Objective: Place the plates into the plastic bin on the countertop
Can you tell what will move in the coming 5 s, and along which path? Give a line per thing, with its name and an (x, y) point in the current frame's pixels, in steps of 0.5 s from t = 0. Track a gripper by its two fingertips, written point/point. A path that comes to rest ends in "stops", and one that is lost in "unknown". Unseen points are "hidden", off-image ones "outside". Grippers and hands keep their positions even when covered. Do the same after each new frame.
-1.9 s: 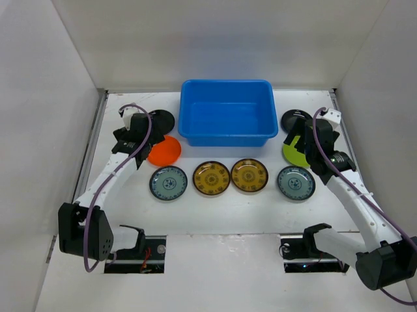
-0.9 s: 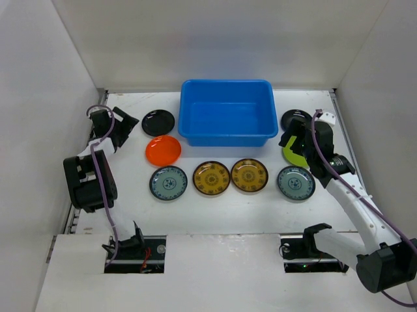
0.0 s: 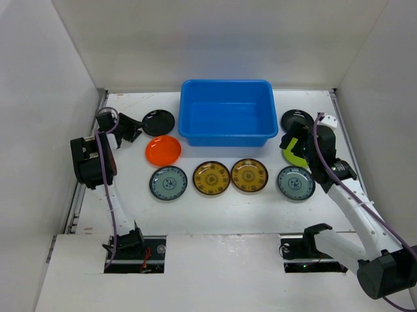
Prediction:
black plate: (158, 123) (163, 121) (153, 84) (209, 83) (226, 107) (228, 120) stops
robot's left gripper: (141, 131)/(144, 124) (150, 127)/(150, 126) (141, 104)/(141, 103) (197, 75)/(198, 75) (210, 107)/(211, 106) (213, 120)/(216, 119) (204, 103)/(220, 99) (167, 84)/(190, 78) (129, 150)/(150, 137) (115, 154)/(135, 138) (115, 155)/(133, 140)
robot's right gripper: (284, 137)/(305, 145) (287, 139)/(308, 147) (286, 140)/(307, 148) (287, 141)/(307, 149) (287, 142)/(308, 150) (287, 144)/(307, 152) (290, 139)/(310, 148) (310, 133)/(324, 149) (317, 125)/(327, 140) (313, 120)/(321, 134) (306, 121)/(310, 130)

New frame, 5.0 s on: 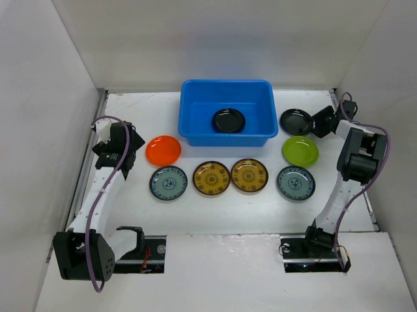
black plate: (296, 122) (293, 117) (307, 76) (236, 88) (235, 106) (232, 119) (230, 120) stops
orange plate: (163, 151) (163, 151) (163, 151) (163, 151) (163, 151) (163, 151) (163, 151) (163, 151) (163, 150) (167, 140) (183, 86)
robot's left gripper: (115, 155)/(133, 140) (121, 159)/(137, 145) (123, 155)/(139, 140) (132, 153)/(144, 134) (135, 158)/(144, 139) (135, 154)/(144, 136) (135, 155)/(145, 138) (137, 167)/(149, 151) (149, 160)/(156, 152) (150, 154)/(151, 153) (143, 87)/(144, 86)
robot's right gripper: (306, 121)/(310, 130) (305, 126)/(305, 126) (320, 91)/(320, 91) (251, 85)/(251, 85) (251, 106)/(251, 106) (247, 118)/(249, 119) (241, 103)/(254, 106) (255, 110)/(269, 111) (262, 131)/(276, 133) (269, 134)/(282, 136) (280, 135)/(293, 139)

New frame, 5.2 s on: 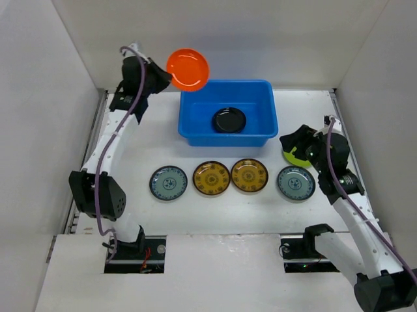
orange plate: (188, 70) (221, 106) (226, 110) (231, 120) stops
lime green plate: (300, 151) (300, 151) (300, 151) (300, 151) (300, 151) (300, 151) (300, 151) (297, 147) (303, 136) (287, 109) (244, 104)
robot's left gripper: (169, 76)/(170, 76) (207, 110)/(208, 109) (213, 106)/(216, 106) (214, 113)/(223, 111) (198, 75)/(219, 71) (155, 67)/(176, 58) (153, 79)/(173, 69) (141, 89)/(160, 77) (138, 114)/(156, 100) (138, 141)/(156, 128) (134, 163)/(152, 148)
robot's right gripper: (282, 137)/(295, 141) (290, 143)/(303, 149) (297, 152)/(310, 159) (297, 152)/(310, 159) (313, 153)/(324, 166) (317, 164)/(322, 179) (316, 157)/(320, 171) (308, 155)/(309, 159) (312, 152)/(312, 152) (301, 85)/(301, 85) (259, 108)/(259, 108)

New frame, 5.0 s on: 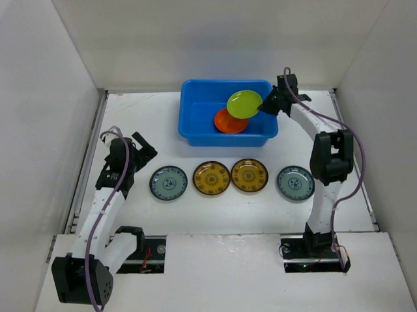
lime green plate: (244, 104) (232, 111) (231, 119) stops
blue-grey patterned plate: (168, 183) (168, 183) (168, 183) (168, 183) (169, 182) (170, 178) (158, 153) (150, 100) (225, 104) (229, 116) (231, 118)
robot's left gripper: (134, 163)/(152, 148) (135, 171)/(153, 155) (141, 177)/(158, 162) (144, 190)/(160, 174) (147, 198)/(162, 183) (158, 189)/(159, 188) (140, 168)/(141, 167) (134, 101)/(135, 99) (210, 100)/(211, 100) (213, 115)/(217, 113) (207, 112)/(224, 104)
robot's right gripper: (259, 108)/(259, 108) (244, 113)/(245, 113) (244, 111)/(255, 115) (242, 97)/(255, 100) (237, 110)/(251, 114) (239, 112)/(252, 116) (252, 116)/(265, 120) (273, 125)/(286, 131) (303, 145)/(314, 155) (311, 155)/(321, 166) (302, 176)/(311, 188)

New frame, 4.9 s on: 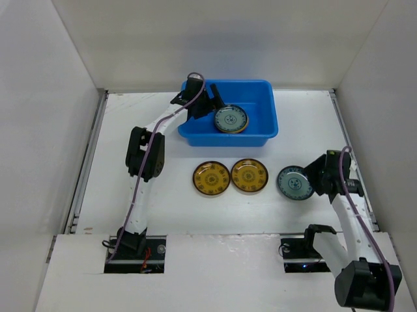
blue-grey patterned plate: (296, 183) (296, 183) (296, 183) (293, 174) (297, 141) (287, 85) (243, 105) (233, 117) stops
robot's left gripper: (207, 113)/(224, 106) (193, 80)/(211, 69) (185, 82)/(202, 70) (178, 85)/(195, 72) (166, 93)/(182, 79) (158, 121)/(176, 108) (161, 159)/(179, 148) (165, 177)/(184, 166) (178, 182)/(197, 174) (194, 179)/(203, 176) (195, 180)/(196, 180)
robot's right gripper: (302, 172)/(311, 184) (303, 186)/(309, 200) (299, 195)/(302, 206) (299, 189)/(299, 189) (325, 168)/(325, 168) (305, 97)/(305, 97) (254, 112)/(254, 112) (244, 115)/(249, 118) (244, 108)/(259, 114) (255, 119)/(271, 124) (266, 124)/(282, 130)

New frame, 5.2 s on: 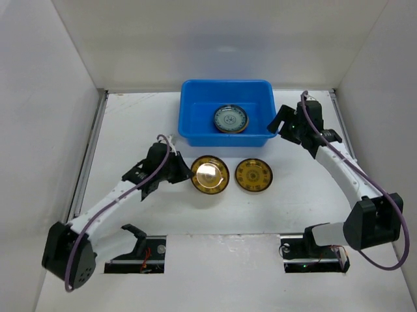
yellow patterned plate: (210, 175) (212, 122) (221, 115) (228, 114) (229, 116) stops
yellow patterned plate: (253, 175) (253, 175) (253, 175) (253, 175) (253, 175) (250, 174) (232, 170) (213, 140) (227, 104) (231, 115) (230, 116)
robot's left gripper: (192, 174)/(193, 173) (193, 119)/(194, 119) (207, 112)/(208, 112) (212, 117)/(214, 115) (206, 118)/(223, 112) (194, 76)/(213, 69) (162, 118)/(182, 109) (131, 133)/(151, 119) (128, 151)/(147, 136) (125, 156)/(145, 141) (128, 160)/(148, 145)
robot's right gripper: (269, 127)/(284, 133) (275, 150)/(289, 159) (269, 170)/(281, 180) (268, 180)/(280, 191) (265, 182)/(276, 192) (261, 182)/(267, 187) (252, 181)/(252, 181) (222, 127)/(222, 127) (247, 113)/(247, 113) (235, 115)/(251, 120) (275, 92)/(300, 96)

